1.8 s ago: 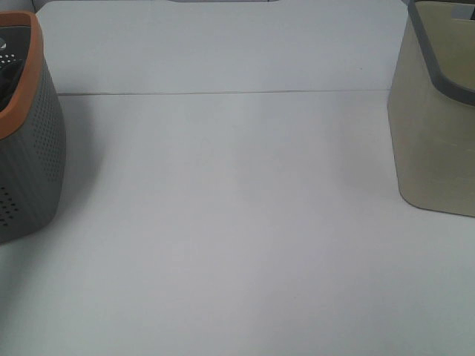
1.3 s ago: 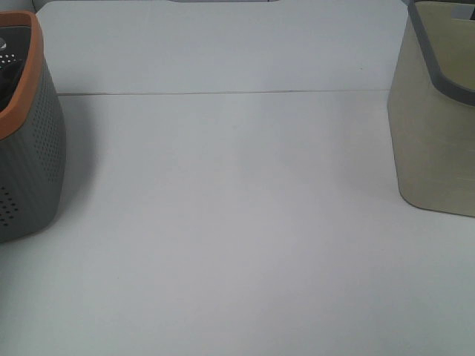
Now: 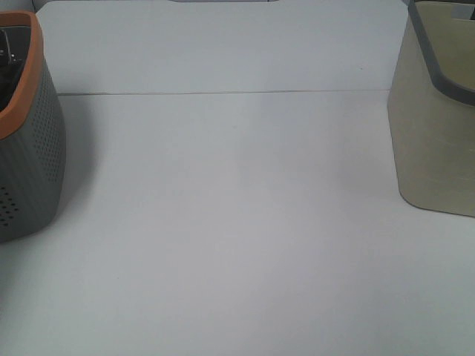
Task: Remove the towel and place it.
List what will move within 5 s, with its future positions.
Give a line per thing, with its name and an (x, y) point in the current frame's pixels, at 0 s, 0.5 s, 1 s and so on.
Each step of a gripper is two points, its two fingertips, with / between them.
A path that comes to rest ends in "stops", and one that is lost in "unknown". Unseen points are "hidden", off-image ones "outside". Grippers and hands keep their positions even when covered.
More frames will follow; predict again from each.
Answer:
dark navy towel: (7, 84) (7, 84) (7, 84) (7, 83) (7, 71) (15, 54) (145, 66) (274, 77) (243, 78) (220, 89) (237, 94)
right gripper: outside outside outside outside outside outside outside (457, 79)/(461, 62) (404, 89)/(407, 72) (381, 87)/(383, 67) (375, 81)/(379, 60)

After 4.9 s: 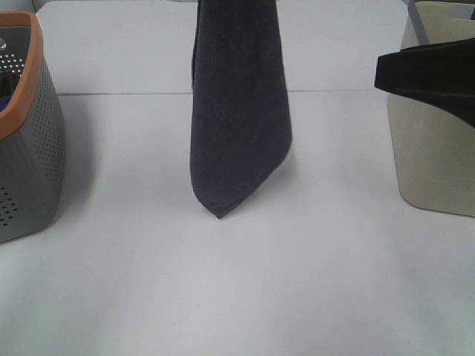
dark navy towel: (239, 96) (225, 77) (245, 82) (220, 88) (212, 90) (212, 89) (213, 88) (215, 88) (216, 86) (215, 82) (215, 78)
right gripper: (376, 82)/(379, 62) (373, 73)/(377, 51) (352, 92)/(354, 76) (242, 93)/(241, 77) (202, 103)/(198, 87) (198, 118)/(192, 102) (194, 133)/(185, 116) (193, 131)/(182, 102) (192, 124)/(180, 91) (190, 108)/(181, 83) (188, 93)/(183, 75)

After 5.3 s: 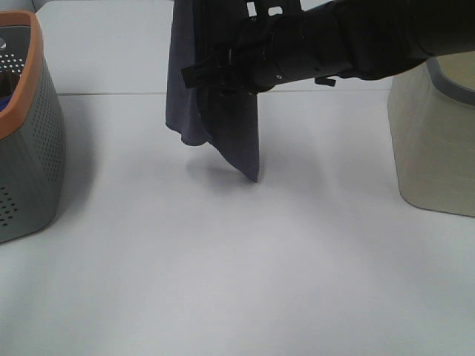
dark navy towel: (215, 76) (215, 72) (216, 68) (212, 74) (214, 80) (220, 81) (220, 88) (222, 92) (242, 74) (231, 39) (238, 41)
right gripper: (187, 85)/(183, 71) (185, 91)/(173, 67) (183, 97)/(162, 62) (185, 115)/(157, 77) (192, 123)/(168, 96) (209, 131)/(195, 115) (248, 145)/(239, 127) (306, 95)/(300, 84) (310, 44)/(304, 36) outside outside

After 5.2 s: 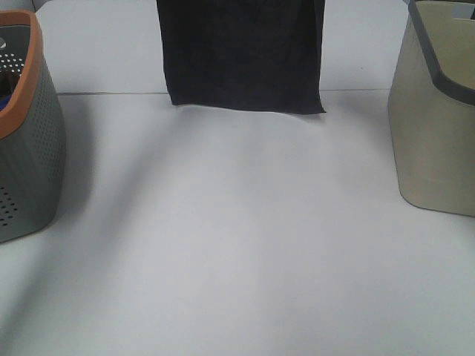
dark navy towel: (242, 43) (240, 40) (245, 53) (246, 90) (244, 121) (244, 142) (245, 165) (247, 186) (249, 190) stops
left gripper: outside outside outside (166, 70)/(172, 73) (158, 112)/(164, 113) (144, 156)/(151, 158) (135, 188)/(143, 190) (125, 203)/(137, 211) (114, 192)/(146, 212) (110, 107)/(154, 125) outside
right gripper: outside outside outside (318, 92)/(323, 92) (329, 146)/(335, 148) (337, 190)/(344, 192) (346, 230)/(354, 231) (338, 249)/(366, 251) (330, 214)/(372, 216) (337, 72)/(386, 77) outside

